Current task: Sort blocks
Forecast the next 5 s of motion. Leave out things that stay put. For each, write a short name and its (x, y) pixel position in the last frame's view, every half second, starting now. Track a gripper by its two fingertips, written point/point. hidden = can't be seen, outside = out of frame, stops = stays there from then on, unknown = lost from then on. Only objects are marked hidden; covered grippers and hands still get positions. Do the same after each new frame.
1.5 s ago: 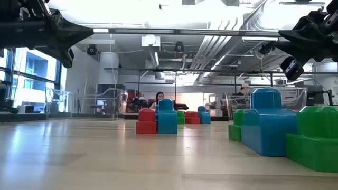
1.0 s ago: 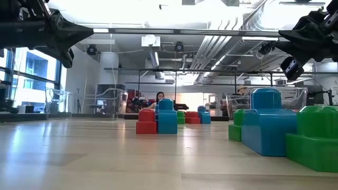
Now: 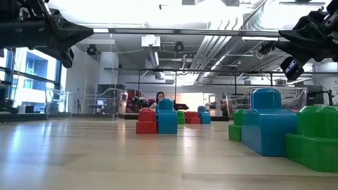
red block: (146, 122) (146, 122) (146, 122) (146, 122) (146, 122) (146, 122) (146, 122) (146, 122) (146, 122) (146, 122) (118, 121)
robot's left gripper: (95, 33)/(95, 33) (95, 33)/(95, 33) (95, 32)/(95, 32) (94, 22)/(94, 22) (102, 1)/(102, 1) outside outside (96, 16)/outside (142, 83)/(139, 81) (158, 110)/(158, 110) (129, 116)/(129, 116)
robot's right gripper: (275, 45)/(275, 45) (275, 45)/(275, 45) (275, 45)/(275, 45) (275, 45)/(275, 45) (275, 45)/(275, 45) (267, 18)/(267, 18) outside outside/(205, 11) outside outside outside

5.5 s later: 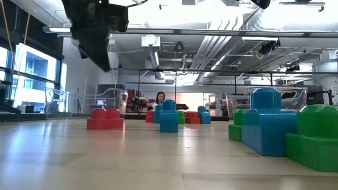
red block: (105, 120) (107, 115) (108, 111) (110, 106) (100, 109) (91, 111) (83, 113) stops
robot's left gripper: (109, 71)/(109, 71) (99, 100)/(107, 96) (98, 124)/(113, 126) (113, 110)/(117, 109) (93, 58)/(98, 58) (89, 74)/(99, 75) (89, 53)/(98, 41) outside outside outside (5, 114)/(5, 114)
robot's right gripper: outside (235, 3)/(235, 3) (233, 7)/(233, 7) stops

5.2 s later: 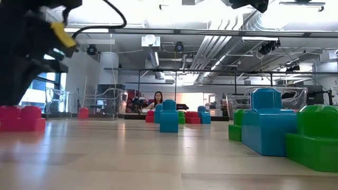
red block: (21, 119) (21, 119) (21, 119) (32, 95) (47, 65) (94, 47) (100, 100) (99, 114) stops
robot's left gripper: (12, 104)/(12, 104) (19, 94)/(15, 92) (22, 110)/(5, 109) (30, 126)/(14, 127) (41, 96)/(36, 92) (111, 40)/(114, 39) (104, 65)/(111, 66) (94, 44)/(100, 32) (122, 44)/(125, 34) (137, 31)/(141, 24) (135, 36)/(135, 36)
robot's right gripper: (232, 8)/(232, 8) (232, 8)/(232, 8) (232, 9)/(232, 9) (232, 9)/(232, 9) (232, 9)/(232, 9) (232, 9)/(232, 9) (231, 9)/(231, 9) (232, 10)/(232, 10) outside (337, 75)/(337, 75) outside

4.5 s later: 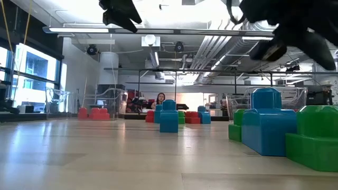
robot's left gripper: (137, 31)/(141, 24) (135, 36)/(135, 36) (135, 37)/(135, 37) (136, 39)/(136, 39) (135, 40)/(135, 40) (144, 24)/(144, 24) (146, 22)/(146, 22) (153, 16)/(153, 16) outside outside outside
robot's right gripper: (337, 75)/(337, 75) outside outside (286, 110)/(286, 110) (263, 73)/(263, 73) (259, 89)/(264, 90) (257, 118)/(278, 120) (274, 133)/(285, 133) (273, 132)/(276, 132) (206, 54)/(206, 54) outside

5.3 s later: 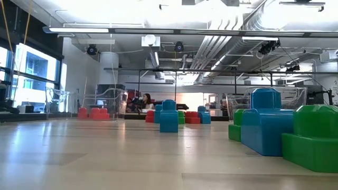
red block: hidden hidden hidden hidden hidden (92, 74) (107, 109) (110, 116) stops
robot's left gripper: outside outside outside outside (114, 38)/(118, 37) (94, 73)/(102, 73) (108, 63)/(119, 54) (76, 32)/(81, 4) outside outside outside
robot's right gripper: outside outside outside outside outside outside outside outside outside (203, 2)/(204, 3) (205, 5)/(205, 5)

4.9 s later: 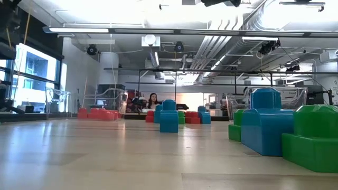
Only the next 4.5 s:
robot's left gripper: outside outside outside outside outside outside outside (56, 118)/(56, 118) (62, 56)/(62, 56) (47, 75)/(30, 62)

